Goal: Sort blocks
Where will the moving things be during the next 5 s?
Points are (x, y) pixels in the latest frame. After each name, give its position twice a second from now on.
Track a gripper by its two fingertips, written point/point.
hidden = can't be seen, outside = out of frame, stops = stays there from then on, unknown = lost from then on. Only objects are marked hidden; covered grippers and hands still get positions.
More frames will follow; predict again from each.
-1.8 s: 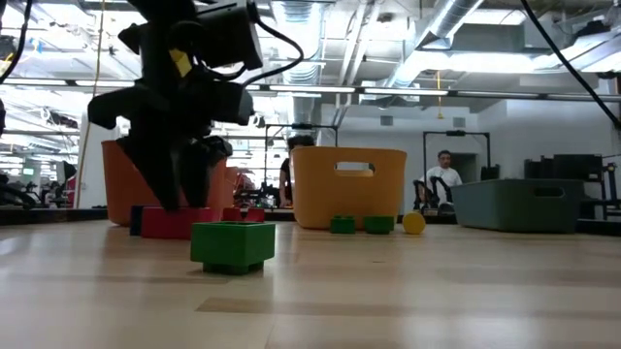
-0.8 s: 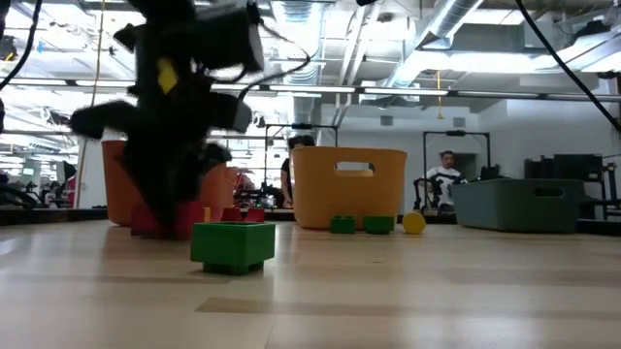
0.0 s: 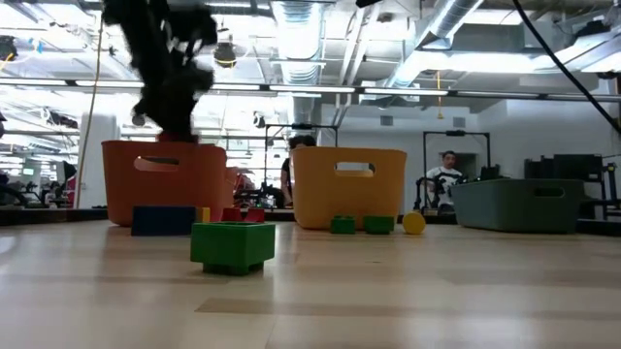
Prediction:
blue rectangular block: (163, 220) (163, 220) (163, 220) (170, 220) (178, 220) (187, 221) (197, 221) (211, 214) (240, 177) (269, 139) (296, 107)
robot's left gripper: (188, 146)/(194, 144) (164, 177)/(178, 175) (207, 85)/(211, 72) (145, 137)/(143, 129) (146, 202)/(147, 208) (177, 210)/(179, 214) (189, 176)/(189, 176) (205, 197)/(217, 191) (199, 237)/(211, 235) (254, 155)/(259, 150) (301, 101)/(307, 96)

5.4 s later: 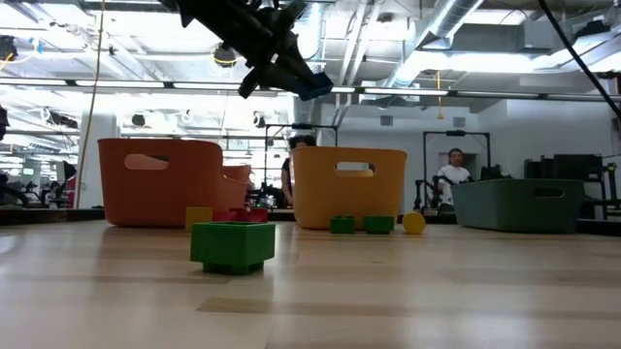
blue rectangular block: (310, 86) (330, 137) hidden hidden hidden hidden hidden hidden hidden hidden hidden
yellow cube block: (199, 219) (199, 219) (199, 219) (199, 219) (199, 219) (199, 219) (199, 219) (199, 219) (201, 220) (221, 220) (228, 221)
robot's left gripper: (310, 91)/(315, 84) (328, 140)/(334, 134) (334, 150)/(345, 145) (307, 107)/(311, 104) (233, 148)/(226, 145) (187, 195)/(168, 198) (201, 190)/(179, 196) (209, 194)/(186, 199) (200, 206)/(163, 211) (214, 209)/(176, 216) (245, 190)/(207, 201)

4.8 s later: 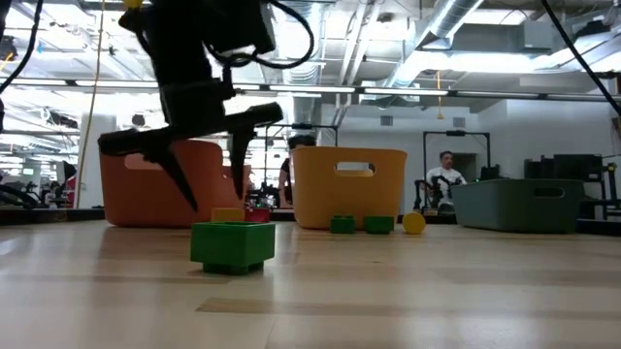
yellow cube block: (228, 221) (228, 221) (228, 221) (230, 221) (268, 176) (338, 106) (376, 50) (389, 0) (391, 0) (390, 9) (389, 8)
robot's left gripper: (236, 200)/(197, 210) (243, 190)/(204, 200) (240, 203)/(202, 210) (239, 217)/(214, 223) (250, 187)/(236, 190) (333, 110)/(332, 112) (370, 49)/(376, 53) (386, 1)/outside outside (382, 9)/(387, 0) (381, 9)/(387, 1)
robot's right gripper: outside outside outside outside outside outside/(442, 9) (398, 11)/(421, 41) outside/(439, 24) (414, 5)/(410, 32) outside/(389, 23) (398, 1)/(393, 19)

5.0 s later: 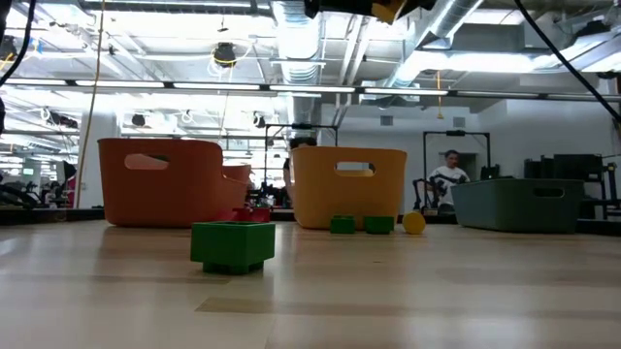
yellow cube block: (389, 8) (442, 3) (484, 0) hidden hidden hidden hidden hidden hidden hidden hidden
robot's left gripper: (381, 9)/(387, 1) (379, 14)/(386, 1) (360, 41)/(367, 27) (346, 14)/outside (322, 8)/outside outside outside (180, 10)/outside (212, 21)/outside (294, 120)/(275, 86) (298, 138)/(238, 120)
robot's right gripper: (398, 1)/(393, 19) (401, 9)/(399, 20) outside outside outside outside (403, 89)/(421, 109) (344, 110)/(372, 136) (362, 37)/(386, 67) outside/(408, 30) outside/(414, 21)

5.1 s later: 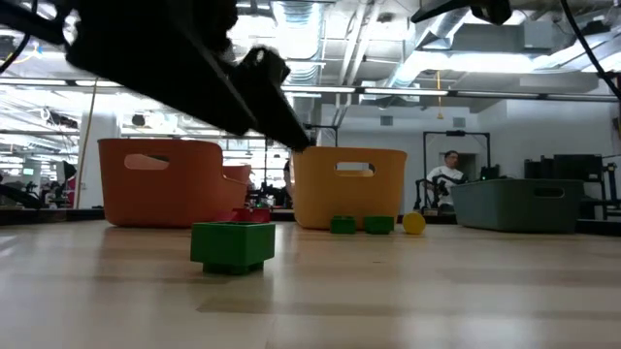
green toy brick: (233, 247) (233, 247) (233, 247) (247, 178) (269, 63) hidden hidden hidden hidden hidden hidden
robot's left gripper: (301, 143)/(244, 128) (292, 165)/(233, 162) (291, 231)/(226, 251) (269, 261)/(241, 272) (298, 80)/(295, 84) outside outside outside outside stops
robot's right gripper: outside/(414, 21) outside/(412, 19) outside/(412, 19) outside/(412, 19) outside outside outside outside outside outside outside

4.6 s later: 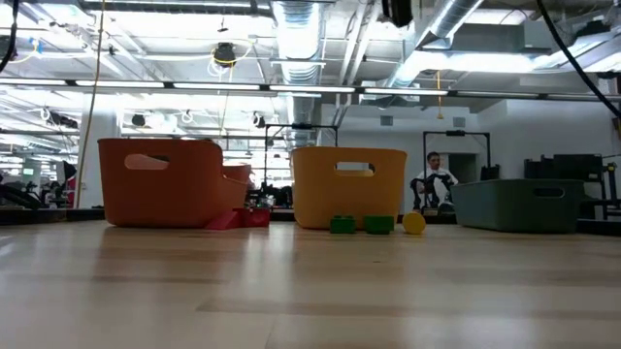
green toy brick: hidden hidden (420, 26) (474, 93) (506, 167) hidden hidden hidden hidden hidden hidden
green toy brick: (343, 225) (343, 225) (343, 225) (343, 225) (343, 225) (343, 225) (343, 225) (343, 225) (343, 225) (319, 224) (315, 224)
yellow cylinder block: (413, 223) (413, 223) (413, 223) (413, 223) (413, 223) (413, 223) (413, 223) (413, 223) (413, 223) (413, 223) (434, 225)
robot's left gripper: outside outside outside (300, 56)/(312, 36) (260, 54)/(267, 27) (258, 56)/(264, 31) (260, 61)/(266, 37) (269, 61)/(279, 37) (264, 57)/(272, 31) (257, 61)/(263, 34) (252, 62)/(258, 35)
robot's right gripper: outside outside (363, 5)/(368, 17) (475, 109)/(483, 110) (499, 173)/(508, 173) (497, 183)/(517, 183) (456, 130)/(475, 137) (418, 165)/(443, 172) (391, 186)/(427, 195) (394, 220)/(435, 224) (407, 220)/(429, 222)

